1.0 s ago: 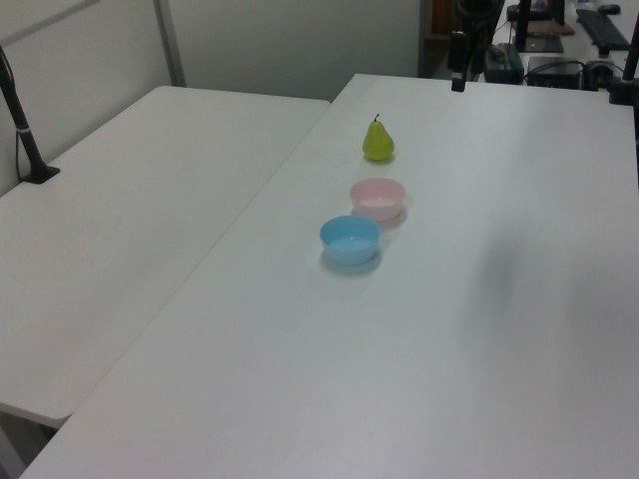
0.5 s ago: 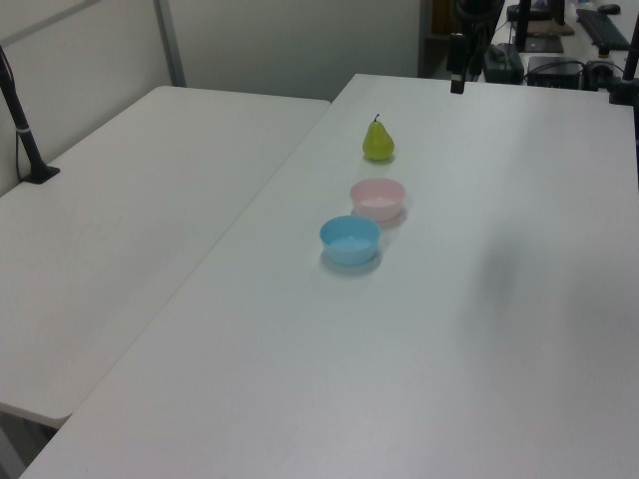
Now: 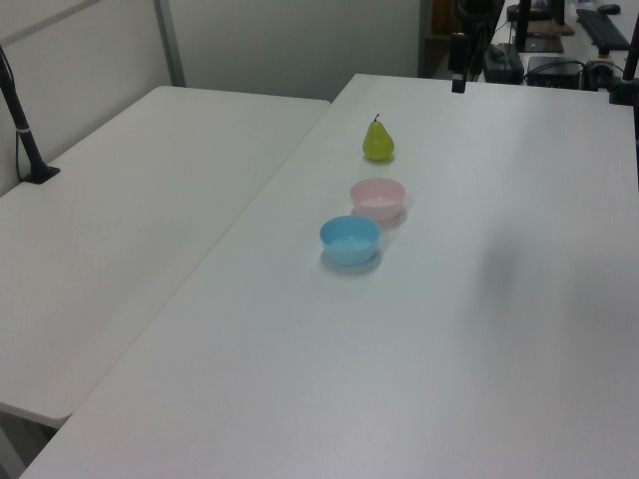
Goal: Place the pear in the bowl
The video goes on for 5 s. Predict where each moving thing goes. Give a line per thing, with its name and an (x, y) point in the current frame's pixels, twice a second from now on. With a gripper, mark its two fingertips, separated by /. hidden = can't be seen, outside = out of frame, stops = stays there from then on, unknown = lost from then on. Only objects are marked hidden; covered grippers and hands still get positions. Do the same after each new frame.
green pear: (378, 143) (378, 143) (378, 143) (378, 143) (378, 143) (377, 134) (373, 117) (382, 131) (380, 156) (381, 169) (381, 188)
black robot gripper: (458, 92)/(472, 81) (452, 88)/(469, 76) (417, 101)/(435, 83) (384, 125)/(402, 106) (367, 151)/(383, 130) (365, 143)/(376, 129) (363, 124)/(372, 113) (373, 139)/(382, 127) (372, 164)/(381, 151) (372, 176)/(382, 163) (370, 187)/(380, 173)

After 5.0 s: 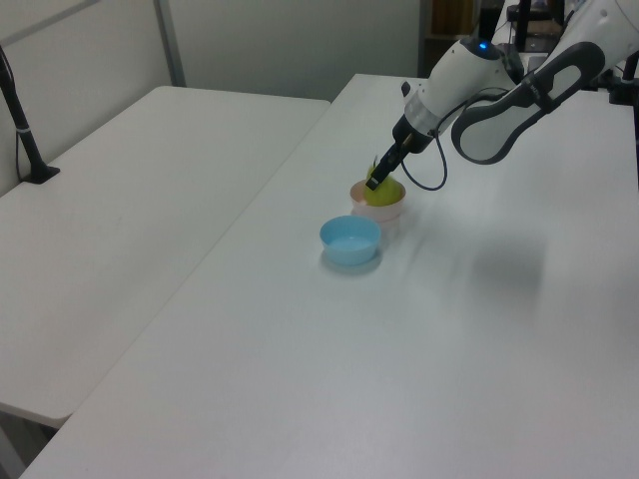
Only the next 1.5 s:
black robot gripper: (370, 187)/(380, 174) (366, 179)/(384, 157) (370, 153)/(389, 133) (394, 130)/(415, 111)

